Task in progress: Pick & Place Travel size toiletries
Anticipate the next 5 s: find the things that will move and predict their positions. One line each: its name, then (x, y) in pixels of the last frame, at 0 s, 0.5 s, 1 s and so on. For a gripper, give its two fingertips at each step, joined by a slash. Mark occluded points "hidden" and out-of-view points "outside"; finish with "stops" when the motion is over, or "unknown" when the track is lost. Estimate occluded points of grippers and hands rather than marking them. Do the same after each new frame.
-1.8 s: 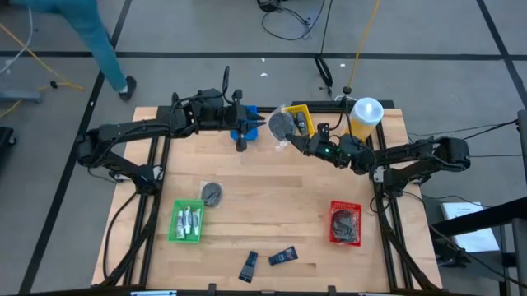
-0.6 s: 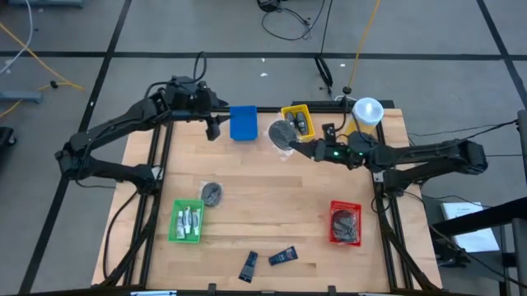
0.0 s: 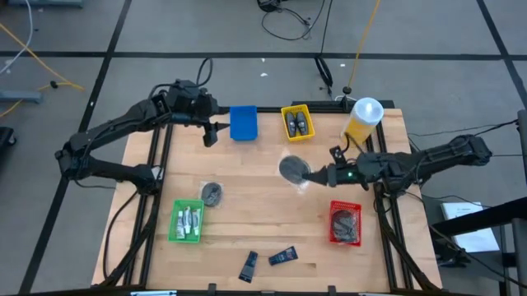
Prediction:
dark round item in clear bag: (295, 170) (310, 202) (338, 222) (344, 223) stops
robot's left gripper: (227, 114)/(230, 125) (232, 125)/(233, 136) (236, 129)/(239, 141) (241, 141)/(245, 152) (248, 146)/(252, 157) (248, 148)/(252, 158) (245, 158)/(249, 168) (242, 172)/(246, 182) (228, 183)/(233, 193) (232, 196)/(236, 206) (236, 214)/(242, 222)
robot's right gripper: (303, 175)/(303, 175) (318, 205)/(319, 205) (345, 225)/(345, 225) (362, 222)/(363, 222) (356, 225)/(357, 224) (358, 225)/(361, 224) (358, 227)/(363, 225) (352, 224)/(354, 223) (338, 204)/(337, 202) (329, 187)/(328, 184) (322, 180)/(322, 177)

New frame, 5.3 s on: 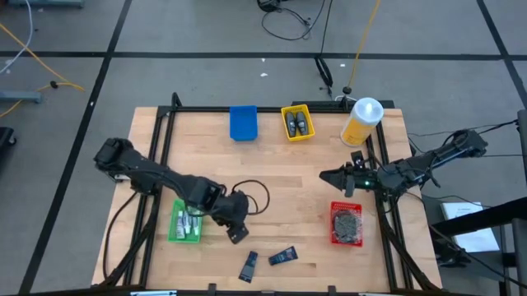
dark navy tube: (249, 266) (249, 266) (249, 266) (248, 267) (248, 255) (249, 240) (249, 224) (242, 167) (236, 125) (238, 116) (243, 120)
robot's left gripper: (235, 222)/(241, 231) (246, 242)/(255, 248) (246, 254)/(256, 258) (246, 254)/(255, 258) (239, 252)/(245, 255) (241, 252)/(247, 254) (248, 222)/(254, 224) (242, 155)/(247, 156) (233, 110)/(238, 111) (238, 107)/(243, 109) (240, 111)/(247, 113)
robot's right gripper: (320, 176)/(320, 174) (319, 182)/(320, 180) (320, 190)/(320, 187) (321, 191)/(320, 188) (320, 191)/(320, 188) (321, 191)/(320, 188) (321, 196)/(320, 191) (318, 196)/(317, 192) (307, 185)/(308, 182) (301, 174)/(302, 171) (297, 172)/(299, 170)

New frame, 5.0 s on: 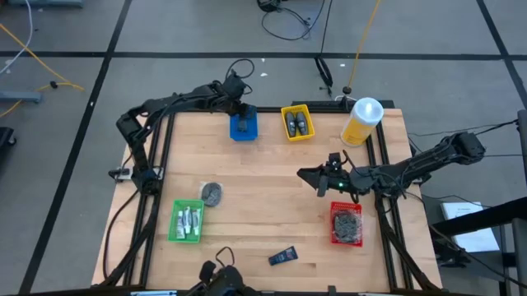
robot's left gripper: (240, 111)/(247, 113) (242, 114)/(252, 117) (241, 120)/(251, 126) (235, 157)/(246, 165) (227, 182)/(239, 189) (225, 208)/(236, 218) (220, 218)/(230, 229) (220, 218)/(229, 230) (218, 218)/(228, 229) (215, 216)/(224, 229) (198, 215)/(206, 229)
robot's right gripper: (297, 172)/(299, 170) (295, 176)/(296, 171) (297, 191)/(296, 184) (297, 216)/(295, 208) (296, 231)/(294, 223) (295, 231)/(293, 224) (297, 242)/(291, 228) (285, 262)/(278, 246) (284, 266)/(278, 250) (286, 257)/(282, 243) (283, 249)/(283, 244)

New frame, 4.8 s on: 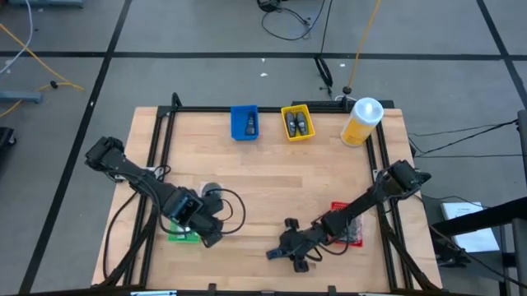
dark navy tube: (281, 252) (280, 239) (277, 206) (283, 171) (284, 143) (277, 125) (272, 115) (270, 114) (266, 113) (256, 111) (245, 110)
robot's left gripper: (204, 214)/(212, 227) (206, 220)/(212, 232) (220, 206)/(223, 216) (228, 175)/(232, 185) (257, 140)/(263, 144) (271, 116)/(276, 118) (271, 110)/(276, 113) (270, 109)/(275, 111) (270, 107)/(273, 109) (268, 105)/(270, 106) (240, 98)/(243, 98)
robot's right gripper: (285, 251)/(283, 243) (280, 243)/(280, 238) (276, 211)/(278, 206) (284, 173)/(286, 169) (290, 142)/(293, 139) (281, 121)/(285, 118) (268, 123)/(271, 120) (270, 120)/(272, 118) (270, 119)/(273, 116) (269, 120)/(275, 113) (269, 122)/(278, 112)

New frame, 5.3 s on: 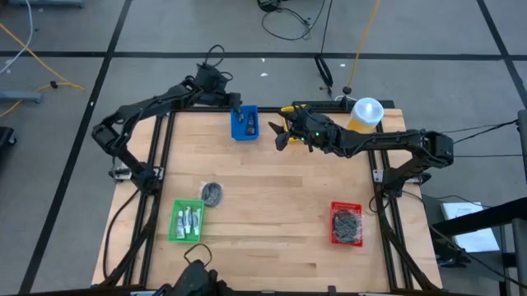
dark round item in clear bag: (212, 194) (212, 194) (212, 194) (212, 194) (212, 194) (212, 194) (212, 194) (213, 193) (217, 189) (226, 182) (243, 172)
dark navy tube: (237, 110) (239, 117) (240, 123) stops
robot's left gripper: (237, 103)/(241, 103) (240, 113)/(243, 114) (241, 118)/(245, 119) (236, 113)/(245, 116) (227, 112)/(235, 118) (215, 157)/(223, 167) (210, 178)/(216, 189) (213, 185)/(219, 195) (220, 184)/(220, 185) (231, 178)/(231, 178) (259, 159)/(259, 159)
robot's right gripper: (269, 121)/(278, 112) (268, 124)/(277, 116) (267, 126)/(275, 117) (266, 130)/(274, 121) (265, 133)/(273, 124) (263, 138)/(271, 127) (261, 145)/(267, 133) (261, 145)/(267, 134) (261, 145)/(267, 133) (262, 152)/(267, 140) (270, 167)/(275, 160)

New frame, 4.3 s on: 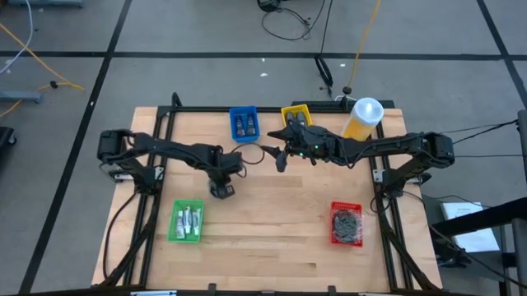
dark round item in clear bag: (219, 186) (236, 176) (253, 167) (261, 163) (263, 162) (266, 162) (284, 167) (319, 182) (333, 210) (343, 224) (344, 223)
robot's left gripper: (225, 182)/(225, 182) (250, 167)/(250, 167) (266, 154)/(266, 154) (272, 147)/(272, 147) (275, 149)/(275, 149) (275, 150)/(275, 150) (274, 150)/(276, 155) (253, 139)/(255, 150) (214, 157)/(214, 166) (193, 170)/(193, 170) (177, 170)/(177, 170)
robot's right gripper: (261, 145)/(267, 134) (268, 162)/(273, 151) (270, 164)/(276, 161) (265, 163)/(271, 160) (266, 162)/(268, 161) (267, 163)/(268, 163) (280, 170)/(280, 169) (323, 185)/(324, 185) (335, 213)/(335, 213) (350, 225)/(351, 225) (346, 220)/(352, 221)

